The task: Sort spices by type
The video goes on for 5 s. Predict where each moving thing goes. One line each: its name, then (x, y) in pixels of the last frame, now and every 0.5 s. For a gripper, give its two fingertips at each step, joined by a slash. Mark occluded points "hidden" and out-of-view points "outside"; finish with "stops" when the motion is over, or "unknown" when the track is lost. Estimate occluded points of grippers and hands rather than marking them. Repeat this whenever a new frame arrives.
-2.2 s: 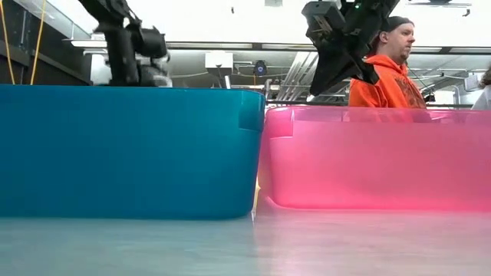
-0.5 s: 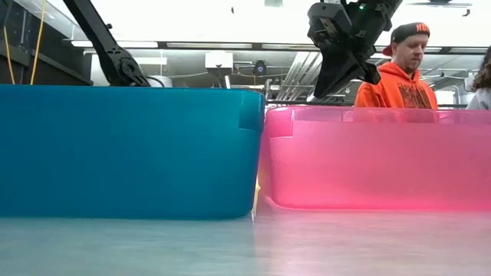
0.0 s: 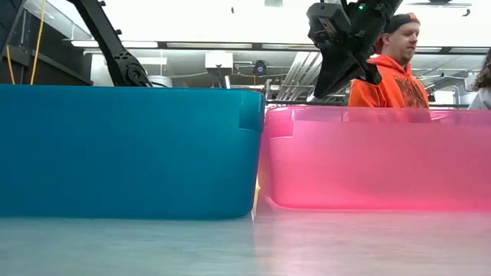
brown spice packet: hidden hidden (150, 74) (199, 50) (288, 20) (372, 69) hidden hidden hidden hidden hidden
robot's left gripper: (105, 172)/(121, 175) (115, 168)/(116, 168) (128, 118)/(128, 118) (201, 56)/(201, 56) (287, 15)/(287, 15) (364, 65)/(364, 65) (367, 127)/(368, 127) (355, 145)/(365, 146) (294, 92)/(301, 90) (182, 16)/(182, 15) outside
robot's right gripper: (318, 98)/(318, 98) (318, 98)/(318, 98) (316, 97)/(316, 97) (332, 70)/(332, 70) (337, 68)/(337, 68) (340, 60)/(340, 60) (340, 61)/(341, 61) (341, 61)/(341, 61) (344, 61)/(344, 61) (350, 59)/(350, 59) (346, 56)/(346, 56)

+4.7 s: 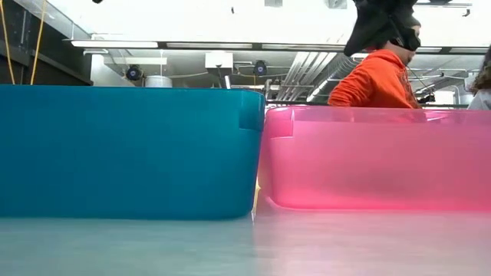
spice jar with gold label: hidden hidden hidden hidden hidden hidden hidden (131, 34) (165, 73) hidden hidden
robot's left gripper: outside outside outside outside outside outside outside (158, 17)/(148, 4) (166, 84)/(154, 77) (148, 117)/(133, 115) (152, 122)/(134, 119)
robot's right gripper: (346, 56)/(346, 56) (346, 56)/(346, 56) (348, 64)/(348, 64) (350, 82)/(350, 83) (350, 84)/(350, 84) (351, 85)/(351, 85) (353, 86)/(353, 86) (354, 86)/(354, 86) (351, 85)/(351, 85) (349, 84)/(349, 84) (346, 82)/(346, 82)

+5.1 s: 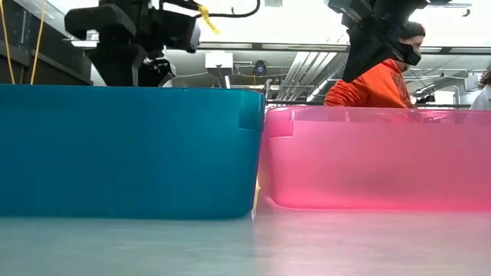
spice jar with gold label: hidden hidden hidden hidden hidden hidden hidden (274, 80) (219, 61) (217, 115) hidden
robot's left gripper: (150, 121)/(131, 116) (165, 81)/(149, 75) (166, 19)/outside (186, 34)/(195, 11) (191, 36)/(201, 15) (189, 40)/(199, 20) (189, 36)/(198, 17) (188, 27)/(194, 8) (194, 15)/outside outside outside
robot's right gripper: (346, 82)/(346, 82) (342, 80)/(343, 80) (309, 68)/(327, 79) (318, 126)/(341, 130) (311, 139)/(333, 144) (312, 148)/(332, 151) (315, 145)/(330, 147) (263, 59)/(275, 71) (214, 37)/(221, 59) (207, 101)/(218, 114) (211, 114)/(219, 124)

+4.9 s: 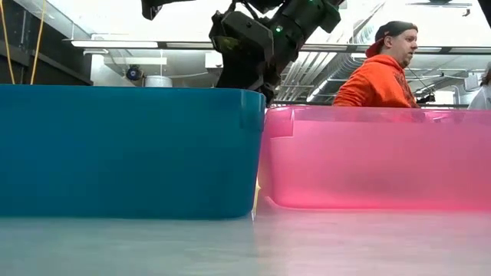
robot's left gripper: outside outside outside outside outside outside (231, 27)/(233, 10) (256, 45)/(256, 45) (240, 70)/(240, 70) (240, 95)/(240, 95) (227, 102)/(227, 102)
robot's right gripper: (212, 114)/(220, 125) (211, 115)/(219, 124) (212, 111)/(220, 125) (211, 113)/(221, 127) (200, 81)/(209, 99) (280, 77)/(276, 89) (333, 25)/(342, 57) outside/(319, 29) (327, 59)/(328, 60) (330, 63)/(330, 63) (330, 63)/(330, 63)

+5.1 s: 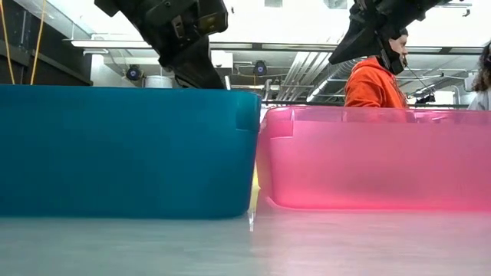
robot's left gripper: (224, 103)/(224, 103) (202, 97)/(202, 97) (187, 90)/(187, 90) (188, 65)/(188, 65) (90, 62)/(90, 62) (81, 111)/(81, 111) (101, 123)/(101, 123) (112, 125)/(112, 125) (128, 137)/(128, 137) (140, 136)/(140, 136) (134, 132)/(134, 132)

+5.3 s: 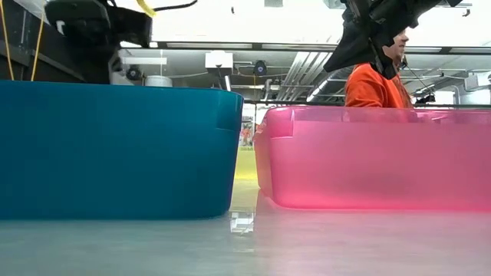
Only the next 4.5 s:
robot's left gripper: (109, 107)/(109, 107) (74, 146)/(74, 146) (108, 142)/(108, 142) (102, 116)/(102, 116) outside outside outside outside outside outside
robot's right gripper: (325, 71)/(325, 71) (326, 71)/(326, 71) (326, 71)/(326, 71) (325, 71)/(325, 71) (326, 71)/(326, 71) (326, 72)/(326, 72) (327, 73)/(327, 73) (328, 74)/(328, 74) (329, 75)/(329, 75) (332, 79)/(332, 79)

